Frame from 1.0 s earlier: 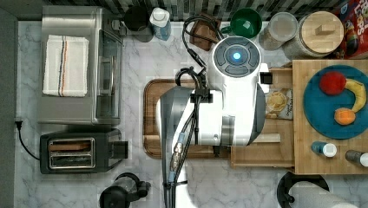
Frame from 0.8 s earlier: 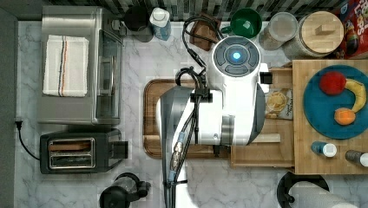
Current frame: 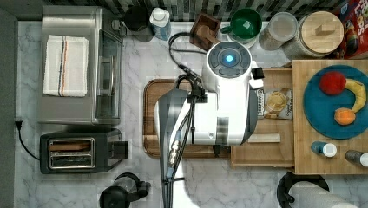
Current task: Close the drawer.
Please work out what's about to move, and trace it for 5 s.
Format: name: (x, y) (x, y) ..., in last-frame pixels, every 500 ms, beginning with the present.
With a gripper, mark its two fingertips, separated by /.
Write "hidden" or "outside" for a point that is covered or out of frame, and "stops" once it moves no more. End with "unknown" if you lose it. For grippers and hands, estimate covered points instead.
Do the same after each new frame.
wooden drawer with black handle: (263, 117) (263, 117) (263, 117) (263, 117) (263, 117) (263, 117) (274, 117) (288, 117) (302, 117) (313, 117) (322, 117)
gripper: (226, 106)/(208, 96) (216, 111)/(188, 107) (196, 109)/(184, 109) (197, 105)/(192, 105) (196, 104)/(192, 105) (203, 116)/(199, 116) (215, 115)/(210, 116) (227, 115)/(222, 116) (247, 112)/(242, 113) (272, 111)/(267, 112) (274, 111)/(270, 112)

